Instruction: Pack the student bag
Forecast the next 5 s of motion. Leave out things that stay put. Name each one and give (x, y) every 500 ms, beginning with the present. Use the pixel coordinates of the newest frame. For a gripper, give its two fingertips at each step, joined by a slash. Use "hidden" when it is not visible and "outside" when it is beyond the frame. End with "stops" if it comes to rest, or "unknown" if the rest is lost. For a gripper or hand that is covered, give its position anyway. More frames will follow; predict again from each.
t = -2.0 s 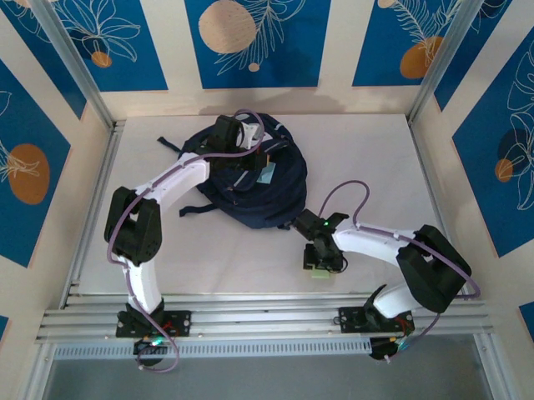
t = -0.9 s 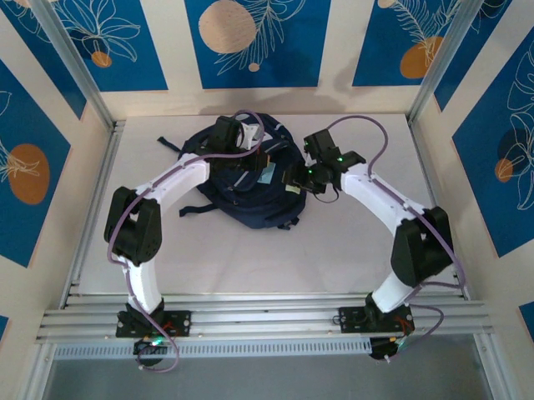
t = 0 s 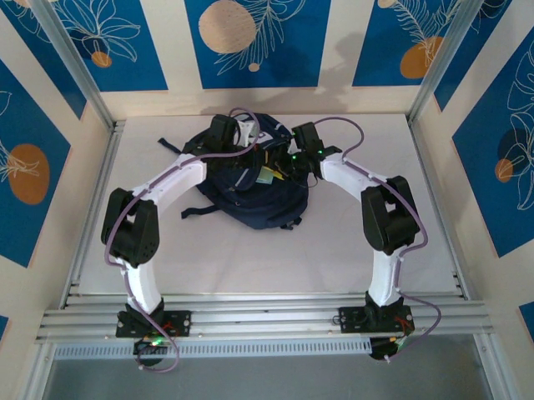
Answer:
left gripper: (266, 153)/(266, 158) (267, 156)/(267, 161) (260, 157)/(262, 165) (252, 172)/(253, 178) (243, 187)/(244, 192) (236, 200)/(237, 204) (237, 207)/(239, 209) (245, 207)/(247, 210) (256, 206)/(257, 209) (259, 201)/(260, 204) (248, 191)/(251, 194)
right gripper: (263, 168)/(275, 162) (270, 173)/(276, 158) (271, 185)/(275, 177) (266, 188)/(269, 181) (260, 192)/(264, 184) (256, 194)/(259, 188) (255, 194)/(258, 188) (257, 185)/(260, 179) (261, 173)/(264, 167) (260, 176)/(264, 170) (254, 201)/(257, 196)

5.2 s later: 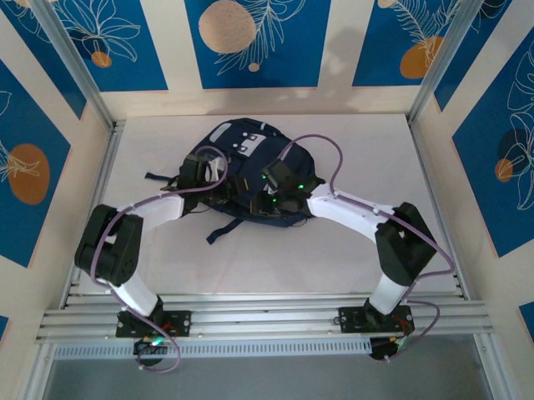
navy blue backpack: (252, 173) (255, 169) (257, 167) (259, 166) (263, 170) (262, 172) stops
left gripper: (244, 187)/(247, 190) (237, 185)/(240, 192) (244, 182)/(248, 188) (252, 180)/(255, 185) (257, 183)/(260, 188) (250, 183)/(253, 188) (238, 178)/(240, 182) (231, 175)/(233, 179) (231, 180)/(233, 184) (231, 185)/(233, 189) (228, 178)/(230, 182)
right gripper: (251, 212)/(254, 206) (231, 202)/(234, 198) (243, 206)/(246, 203) (255, 209)/(258, 208) (288, 206)/(291, 206) (295, 206)/(299, 204) (262, 211)/(267, 210) (248, 213)/(253, 214) (273, 211)/(279, 212) (298, 209)/(304, 211) (296, 209)/(302, 211)

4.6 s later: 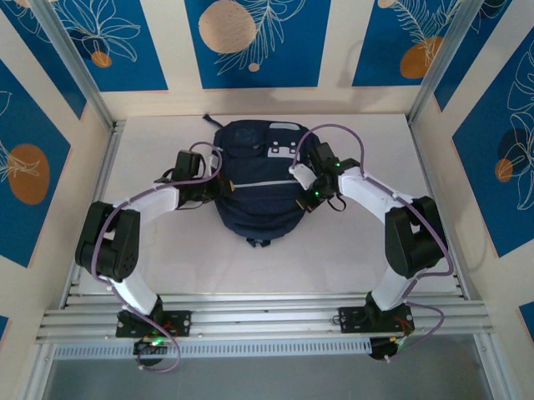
navy blue backpack: (264, 176) (260, 173) (255, 170) stops
left gripper: (231, 186)/(233, 190) (227, 176)/(229, 180) (223, 166)/(225, 170) (220, 161)/(223, 165) (223, 172)/(226, 176) (226, 184)/(229, 188) (227, 186)/(229, 190) (220, 165)/(227, 173) (196, 172)/(214, 178) (167, 188)/(200, 190) (150, 197)/(191, 198)
right gripper: (303, 208)/(310, 211) (294, 210)/(300, 211) (286, 211)/(290, 212) (278, 211)/(282, 212) (274, 209)/(280, 210) (269, 206)/(278, 207) (267, 206)/(277, 206) (286, 191)/(290, 183) (306, 191)/(308, 181) (324, 197)/(326, 184) (335, 200)/(337, 187)

